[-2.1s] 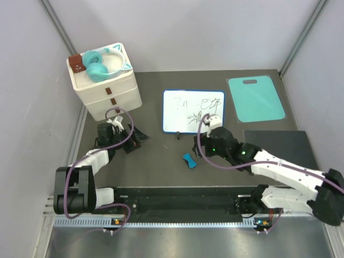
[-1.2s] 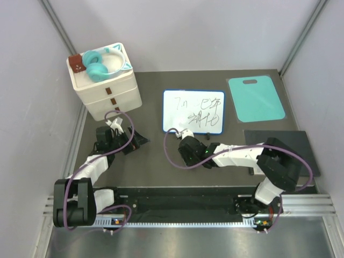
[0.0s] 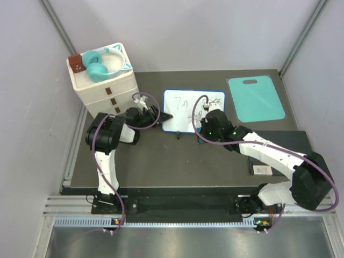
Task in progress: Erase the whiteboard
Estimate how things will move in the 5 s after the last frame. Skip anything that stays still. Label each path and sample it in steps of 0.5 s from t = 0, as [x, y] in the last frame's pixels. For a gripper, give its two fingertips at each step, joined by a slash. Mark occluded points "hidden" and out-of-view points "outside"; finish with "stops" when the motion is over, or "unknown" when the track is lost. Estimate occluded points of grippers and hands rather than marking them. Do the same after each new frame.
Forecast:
blue bone-shaped eraser: [202, 137] [205, 131] [207, 119] [201, 115] [192, 113] [205, 112] [215, 115] [213, 120] [197, 123] [184, 124] [206, 123]
robot's left gripper: [168, 118]/[172, 115] [176, 119]/[176, 119] [174, 122]/[174, 122] stops
robot's right gripper: [201, 134]/[201, 134] [206, 130]/[206, 130] [214, 117]/[214, 117] [201, 114]/[201, 114] [184, 114]/[184, 114] [214, 110]/[214, 110] [214, 119]/[214, 119] [215, 121]/[215, 121] [195, 122]/[195, 122] [182, 124]/[182, 124] [209, 123]/[209, 123]

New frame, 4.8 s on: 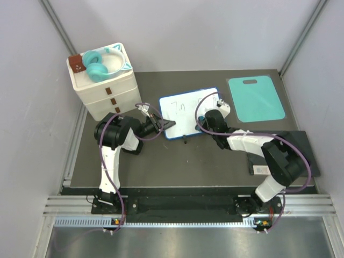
blue bone-shaped eraser: [200, 124] [216, 121] [215, 109] [212, 104] [214, 107] [213, 107] [211, 100] [205, 88] [196, 91] [187, 95] [200, 93]
robot's left gripper: [174, 124]/[174, 124] [174, 125]/[175, 125] [175, 127]/[175, 127] [175, 128]/[175, 128] [176, 127]/[177, 127] [178, 126]/[178, 126] [180, 125]/[180, 125] stops
robot's right gripper: [202, 123]/[202, 123] [219, 120]/[219, 120] [215, 108]/[215, 108] [212, 102]/[212, 102] [214, 106]/[214, 106] [213, 107]/[213, 107] [212, 104]/[212, 104] [203, 87]/[203, 87] [198, 87]/[198, 87] [183, 98]/[183, 98] [200, 93]/[200, 93]

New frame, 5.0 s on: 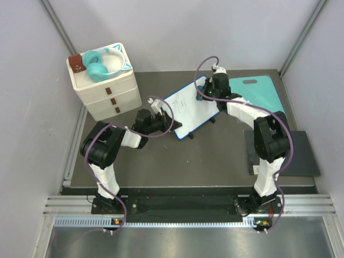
blue bone-shaped eraser: [200, 93] [203, 97] [193, 103] [176, 105] [174, 106] hidden [174, 112] [177, 114] [187, 119] [209, 128] hidden
robot's right gripper: [200, 93]/[200, 93] [207, 93]/[207, 93] [191, 103]/[191, 103] [174, 106]/[174, 106] [173, 106]/[173, 106] [170, 109]/[170, 109] [172, 112]/[172, 112] [177, 116]/[177, 116] [186, 119]/[186, 119] [211, 127]/[211, 127] [214, 133]/[214, 133]

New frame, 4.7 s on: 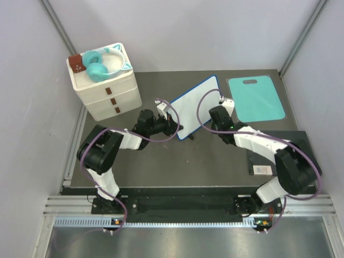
blue-framed whiteboard: [197, 108] [195, 108] [194, 108] [193, 108] [193, 108] [192, 108] [191, 108] [191, 108] [190, 108] [187, 107] [185, 107]
robot's left gripper: [182, 128]/[182, 128] [182, 128]/[182, 128] [181, 129]/[181, 129] [181, 128]/[181, 128] [181, 127]/[181, 127] [178, 137]/[180, 138] [174, 144]/[177, 145] [171, 154]/[171, 154] [171, 156]/[171, 156] [170, 154]/[170, 154] [168, 155]/[168, 155]
robot's right gripper: [215, 125]/[215, 125] [215, 144]/[215, 144] [209, 144]/[221, 145] [209, 136]/[225, 137] [213, 128]/[228, 130] [209, 125]/[223, 128] [215, 120]/[219, 121] [219, 117]/[219, 117] [215, 121]/[215, 121] [209, 125]/[209, 125] [201, 128]/[201, 128]

